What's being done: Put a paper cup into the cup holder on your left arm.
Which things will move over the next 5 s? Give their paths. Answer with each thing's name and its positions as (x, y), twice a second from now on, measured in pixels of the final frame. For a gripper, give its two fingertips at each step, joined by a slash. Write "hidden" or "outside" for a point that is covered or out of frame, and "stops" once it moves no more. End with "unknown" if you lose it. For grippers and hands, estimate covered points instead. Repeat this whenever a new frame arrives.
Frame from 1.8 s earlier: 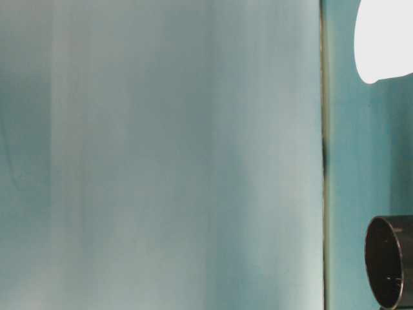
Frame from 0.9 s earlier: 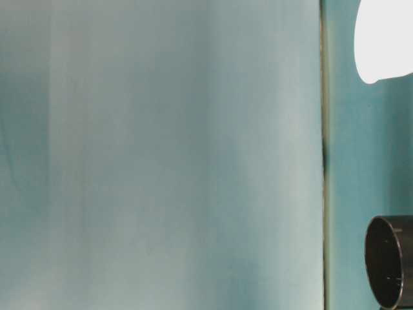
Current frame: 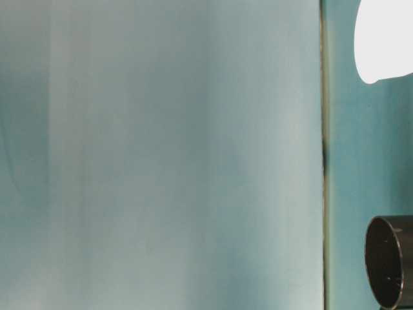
black metal mug: (399, 264) (399, 264) (399, 264) (399, 264) (399, 264) (398, 262) (397, 257) (384, 219) (377, 163) (393, 152) (395, 149)
left gripper: outside outside outside outside outside outside outside (388, 270)/(381, 266) (381, 212)/(373, 209) (403, 200)/(395, 198) (407, 197)/(398, 194)

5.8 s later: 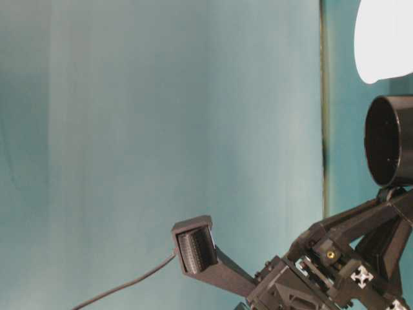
white paper cup: (389, 37) (389, 37) (389, 37) (389, 37) (389, 37) (389, 37) (389, 37) (389, 37) (384, 33) (336, 43) (281, 101)
left gripper: (412, 192)/(403, 189) (412, 190)/(403, 187) (412, 199)/(402, 193) (412, 216)/(391, 207) (411, 253)/(379, 243) (409, 271)/(378, 259) stops
right gripper: outside outside outside outside outside (359, 38)/(357, 30) (394, 37)/(391, 28) (399, 34)/(397, 26) (384, 30)/(384, 26) (316, 40)/(315, 33) (243, 96)/(244, 84)

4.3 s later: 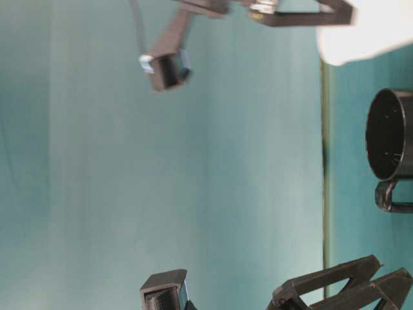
white paper cup: (365, 19) (290, 81) (310, 125) (355, 122) (369, 122) (372, 126) (376, 131) (379, 132) stops
right gripper: (354, 17)/(352, 13) (256, 76)/(257, 66) (275, 120)/(275, 110) (333, 116)/(333, 110) (353, 116)/(352, 111) (360, 121)/(360, 116) (368, 126)/(367, 122) (365, 134)/(361, 122) (359, 142)/(352, 120) (328, 146)/(323, 122) (295, 88)/(295, 78)

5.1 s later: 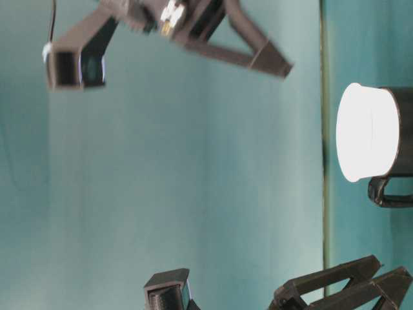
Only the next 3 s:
left gripper: (410, 272)/(379, 260) (394, 268)/(366, 256) (376, 274)/(351, 261) (369, 277)/(345, 263) (371, 279)/(347, 264) (376, 282)/(350, 266) (381, 285)/(354, 268)
right gripper: (288, 72)/(290, 66) (288, 45)/(305, 33) (295, 40)/(313, 26) (297, 38)/(316, 23) (300, 36)/(319, 21) (300, 32)/(320, 15) (298, 27)/(317, 10)

